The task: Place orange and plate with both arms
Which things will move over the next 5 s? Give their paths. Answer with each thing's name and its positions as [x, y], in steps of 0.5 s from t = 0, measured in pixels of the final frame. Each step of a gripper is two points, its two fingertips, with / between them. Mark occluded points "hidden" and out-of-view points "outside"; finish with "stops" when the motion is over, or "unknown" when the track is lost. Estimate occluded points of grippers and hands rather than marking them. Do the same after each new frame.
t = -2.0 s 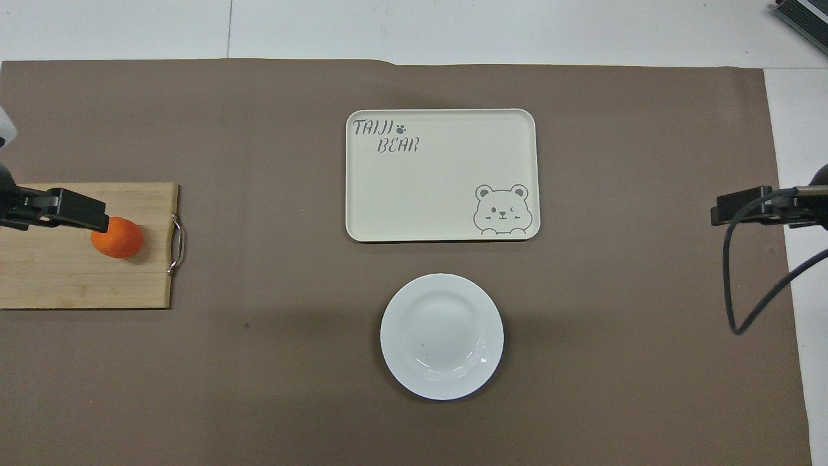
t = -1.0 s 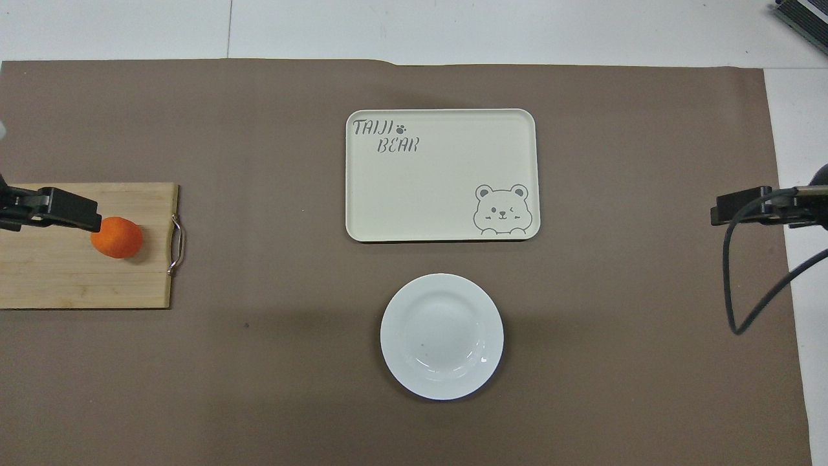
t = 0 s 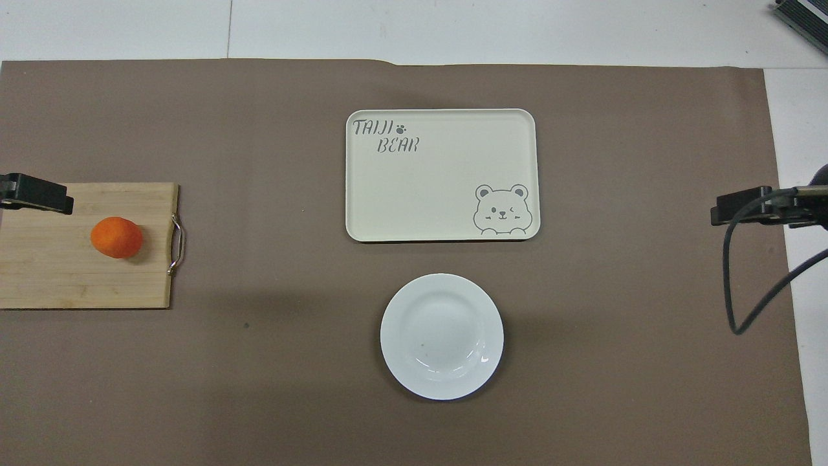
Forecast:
orange: [116, 237] [116, 237] [116, 237] [116, 237] [116, 237] [116, 237] [114, 236] [106, 227] [46, 198] [87, 204] [193, 219]
left gripper: [71, 208]/[66, 194] [74, 197]/[69, 187] [97, 205]/[75, 198] [121, 213]/[83, 208] [137, 229]/[91, 225] [142, 231]/[93, 227] [141, 234]/[93, 230] [133, 226]/[83, 222] [86, 199]/[12, 192] [127, 204]/[52, 196] [229, 217]/[162, 209]

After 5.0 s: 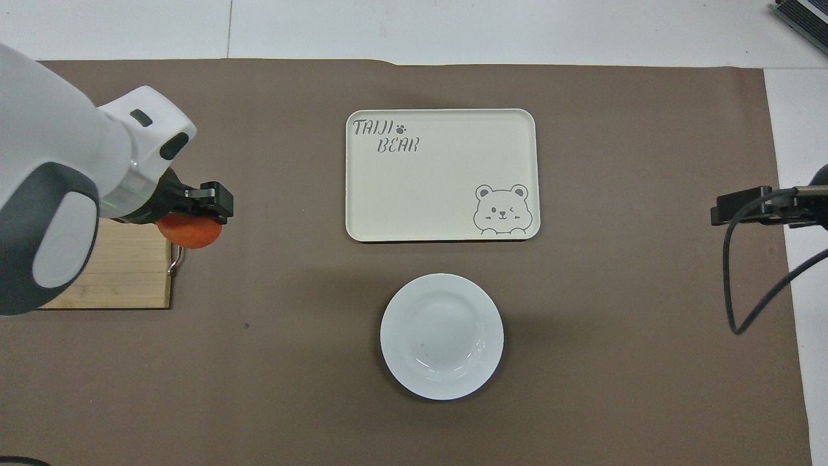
orange: [190, 219] [263, 236] hidden hidden hidden hidden [458, 343] stops
left gripper: [226, 216]/[159, 208] [296, 232]/[240, 226] [439, 267]/[393, 261] [460, 291]/[419, 285] [474, 316]/[433, 310] [485, 339]/[436, 333] [450, 283]/[407, 278] [388, 228]/[353, 228] [295, 205]/[257, 202] [187, 205]/[155, 199] [121, 232]/[106, 220]

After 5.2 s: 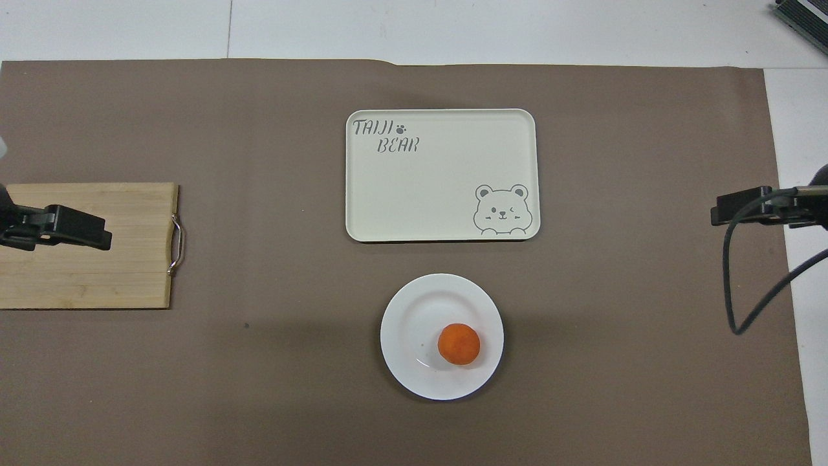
right gripper: [712, 217]/[718, 205] [712, 217]/[718, 205] [712, 217]/[718, 205] [712, 217]/[718, 205] [712, 217]/[718, 205] [712, 217]/[718, 205] [712, 217]/[718, 205] [712, 217]/[718, 205] [712, 217]/[718, 205] [711, 221]/[717, 208] [650, 230]/[659, 217]

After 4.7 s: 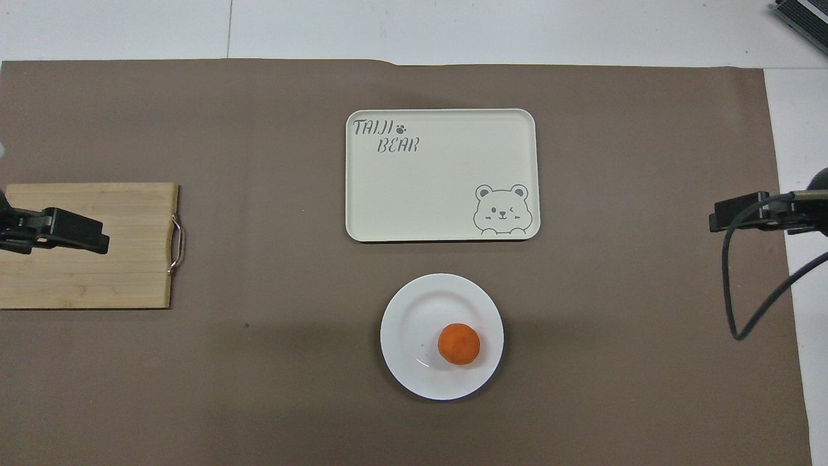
orange: [458, 343] [458, 343] [458, 343] [458, 343] [458, 343] [457, 342] [444, 306] [416, 308] [401, 298] [393, 239] [398, 167]
white round plate: [441, 337] [441, 337] [441, 337] [441, 337] [441, 337] [441, 336] [434, 333] [432, 329] [429, 310] [423, 252] [422, 188]
right gripper: [710, 224]/[715, 211] [611, 233]/[622, 221] [539, 258]/[553, 248] [498, 278]/[511, 270] [472, 303]/[485, 296] [463, 320]/[475, 315] [470, 321]/[479, 319] [473, 317]/[479, 317] [471, 298]/[475, 297] [467, 244]/[472, 242] [469, 186]/[474, 184]

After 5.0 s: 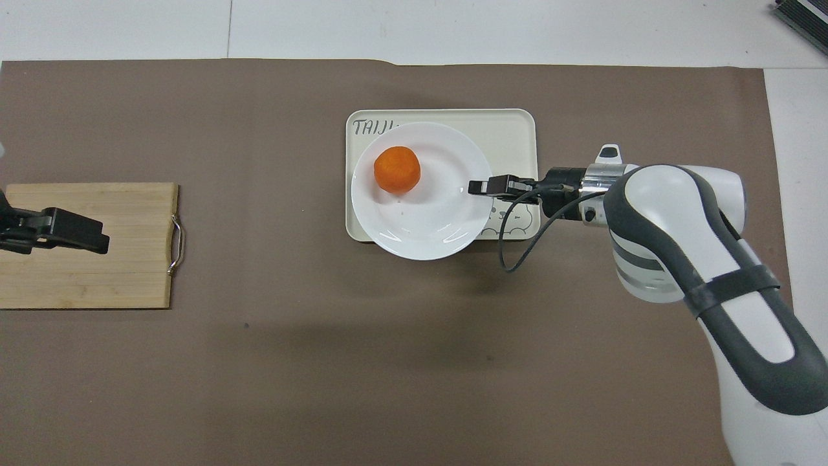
orange: [397, 170] [414, 116] [417, 141] [419, 155] stops
white round plate: [422, 190] [433, 139] [439, 159] [440, 171] stops
right gripper: [468, 188]/[474, 186] [477, 139]/[483, 139] [479, 154]/[484, 154] [478, 164]/[484, 162] [475, 163]/[486, 159] [486, 157]/[498, 150] [551, 149]/[557, 141] [659, 152]/[661, 142] [715, 191]/[722, 178] [732, 215]/[742, 200] [735, 221]/[746, 207]

